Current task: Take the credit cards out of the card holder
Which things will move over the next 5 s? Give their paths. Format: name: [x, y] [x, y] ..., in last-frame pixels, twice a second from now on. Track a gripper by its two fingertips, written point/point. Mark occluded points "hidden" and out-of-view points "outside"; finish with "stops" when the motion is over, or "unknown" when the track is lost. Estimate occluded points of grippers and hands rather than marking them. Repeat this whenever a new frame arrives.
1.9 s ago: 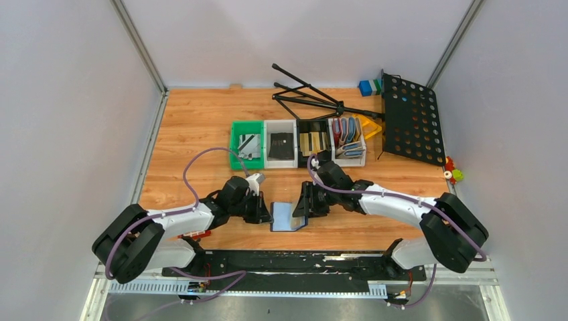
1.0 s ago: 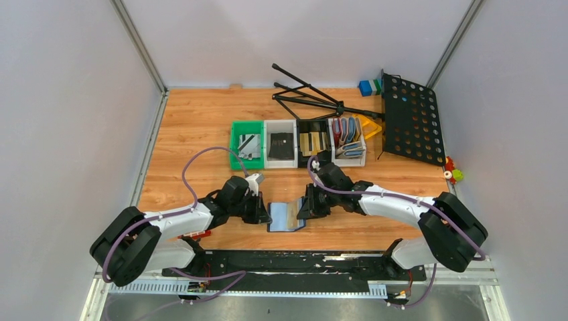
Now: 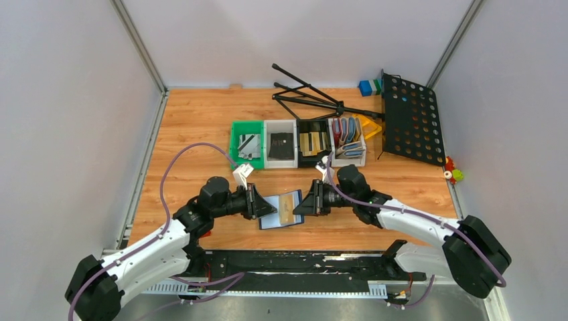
robot's left gripper: [275, 210]/[277, 210] [278, 211]/[280, 211] [279, 209]/[279, 209] [276, 211]/[276, 211] [272, 213]/[272, 213] [267, 220]/[267, 220] [266, 221]/[266, 221] [265, 219]/[265, 219] [271, 214]/[272, 214] [275, 213]/[277, 213] [276, 212]/[276, 211]

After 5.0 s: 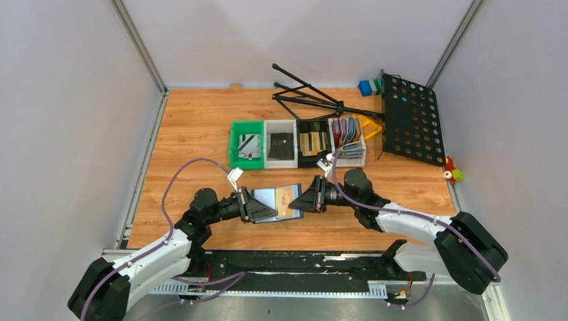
blue card holder: [277, 203] [282, 199] [285, 194] [284, 194] [280, 195] [278, 196] [276, 197] [276, 197] [277, 198] [278, 198] [284, 198]
robot's left gripper: [276, 212]/[277, 212] [271, 206]/[271, 206] [257, 210]/[266, 209] [264, 205]/[271, 204] [269, 198]/[274, 199] [272, 197]/[274, 198] [275, 199]/[276, 200] [275, 200]/[275, 200] [274, 200]/[274, 200] [275, 199]/[275, 199] [269, 199]/[272, 199]
robot's right gripper: [289, 206]/[289, 207] [294, 202]/[294, 202] [298, 198]/[298, 198] [297, 199]/[297, 199] [292, 199]/[292, 200] [291, 200]/[291, 201] [289, 200]/[289, 201] [289, 200]/[290, 201] [291, 198]/[292, 199] [290, 198]/[290, 198] [296, 198]/[296, 199]

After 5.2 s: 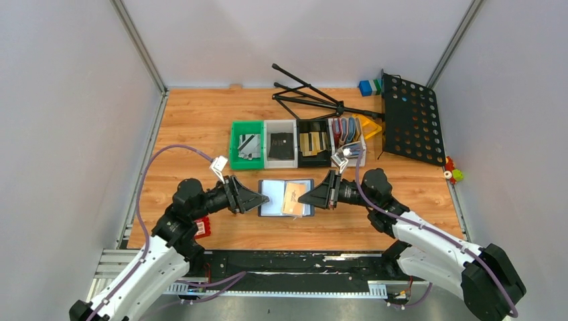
blue card holder: [287, 198] [287, 199] [287, 199] [287, 199] [285, 197] [287, 196] [287, 197] [287, 198] [293, 197] [308, 195] [319, 202]
gold credit card: [294, 200] [295, 200] [294, 200] [294, 200] [291, 198] [286, 196] [285, 196] [285, 198] [283, 195] [279, 188] [292, 164]
gold credit card: hidden hidden hidden hidden hidden hidden hidden hidden hidden [315, 197] [325, 203]
robot's left gripper: [260, 196]/[268, 197] [264, 199]/[267, 200] [279, 204]/[283, 205] [284, 206]/[286, 207] [281, 204]/[281, 204] [275, 202]/[275, 202] [275, 203]/[275, 203] [276, 203]/[276, 202] [277, 203]/[277, 203] [271, 193]/[271, 193] [289, 170]/[289, 170]
robot's right gripper: [298, 199]/[299, 200] [298, 200]/[299, 200] [298, 200]/[298, 201] [297, 199]/[297, 200] [297, 198]/[297, 199] [299, 199]/[299, 199] [300, 199]/[300, 199] [298, 200]/[298, 201] [298, 200]/[298, 201] [317, 197]/[318, 198] [327, 207]/[328, 207]

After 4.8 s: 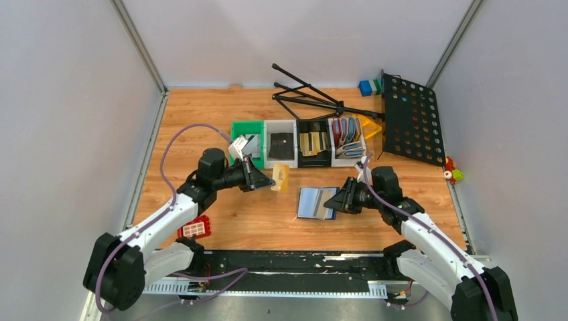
blue card holder: [318, 203] [321, 201] [324, 198] [320, 196] [315, 195] [306, 197] [293, 200] [288, 202] stops
gold credit card: [280, 177] [304, 149] [313, 140] [314, 141] stops
gold credit card: [323, 204] [327, 202] [330, 199] [326, 197] [321, 196] [312, 198] [301, 201] [296, 203] stops
robot's left gripper: [275, 183]/[275, 183] [302, 152]/[302, 152] [316, 139]/[316, 139] [313, 144]/[319, 144] [294, 141]/[304, 142] [262, 182]/[281, 187] [269, 204]/[280, 207] [276, 203]/[276, 203] stops
robot's right gripper: [325, 205]/[326, 205] [329, 204]/[330, 204] [331, 199]/[332, 199] [330, 201]/[332, 201] [327, 201]/[328, 201] [313, 194]/[314, 194] [302, 201]/[302, 201] [298, 204]/[299, 205] [299, 205]/[301, 205] [302, 210]/[303, 210] [301, 210]/[301, 210]

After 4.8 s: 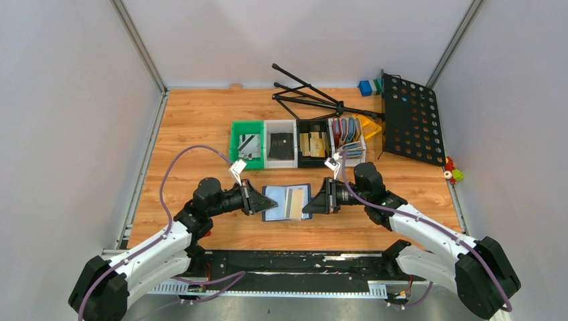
gold credit card: [295, 203] [293, 204] [291, 205] [286, 207] [282, 209] [284, 211] [284, 211] [285, 211] [284, 208] [279, 203] [277, 203]
robot's left gripper: [276, 203]/[276, 203] [278, 203]/[278, 203] [279, 207]/[279, 207] [279, 210]/[279, 210] [279, 211]/[279, 211] [271, 216]/[277, 216] [270, 217]/[277, 217] [272, 217]/[277, 216] [263, 209]/[270, 209] [268, 210]/[272, 209] [272, 206]/[272, 206]
robot's right gripper: [302, 210]/[303, 210] [299, 209]/[300, 209] [296, 212]/[296, 212] [290, 215]/[290, 215] [294, 214]/[295, 214] [304, 217]/[305, 217] [304, 219]/[307, 219] [302, 219]/[305, 220] [302, 214]/[303, 214] stops

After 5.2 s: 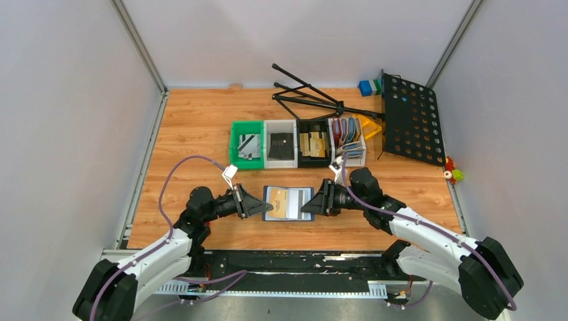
blue card holder: [288, 203] [286, 205] [287, 202] [288, 200] [288, 199] [287, 198] [288, 198] [289, 197] [288, 200] [280, 209] [277, 215]
gold credit card: [277, 203] [276, 204] [277, 201] [278, 199] [278, 198] [277, 197] [277, 197] [279, 196] [291, 190] [310, 170] [312, 146]
robot's left gripper: [272, 206]/[272, 206] [270, 207]/[270, 207] [271, 204]/[271, 204] [271, 202]/[271, 202] [271, 202]/[271, 202] [271, 201]/[271, 201] [271, 200]/[271, 200] [270, 199]/[270, 199] [271, 199]/[271, 199] [268, 209]/[268, 209] [263, 216]/[263, 216]
robot's right gripper: [302, 209]/[305, 210] [314, 201]/[323, 202] [292, 207]/[297, 206] [285, 202]/[288, 202] [282, 200]/[285, 200] [282, 198]/[285, 200] [279, 197]/[280, 198] [281, 197]/[281, 197] [291, 196]/[291, 196] [314, 170]/[314, 170] [314, 149]/[314, 149]

